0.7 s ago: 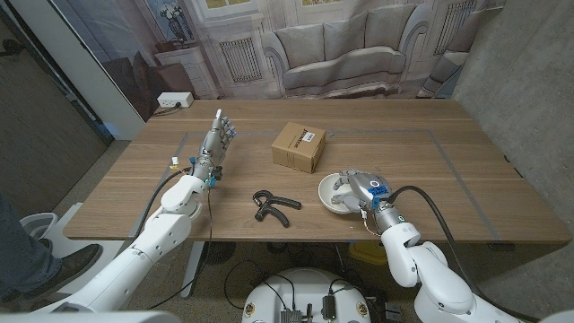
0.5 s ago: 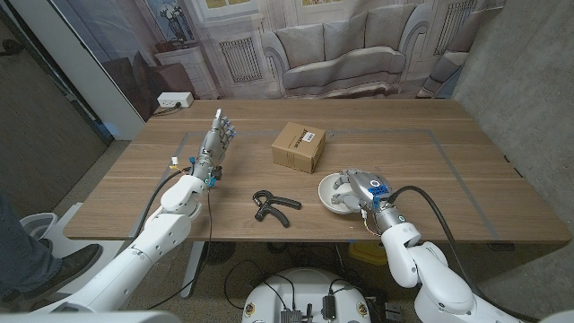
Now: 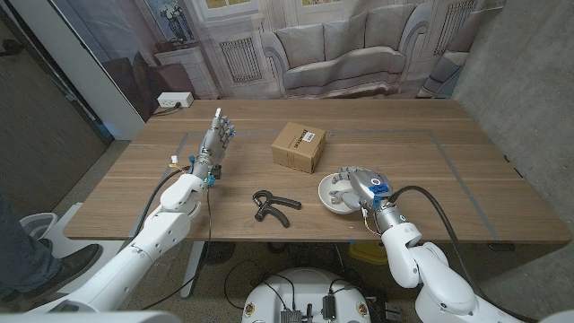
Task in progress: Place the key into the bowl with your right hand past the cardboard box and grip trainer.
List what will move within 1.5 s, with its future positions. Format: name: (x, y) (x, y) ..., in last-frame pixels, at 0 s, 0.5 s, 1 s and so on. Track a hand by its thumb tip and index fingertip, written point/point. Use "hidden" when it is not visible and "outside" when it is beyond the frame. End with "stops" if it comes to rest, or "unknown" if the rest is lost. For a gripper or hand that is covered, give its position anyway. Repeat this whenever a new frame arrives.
right robot hand: (329, 194)/(333, 182) (327, 190)/(330, 176) (325, 186)/(329, 170) (324, 182)/(328, 166)

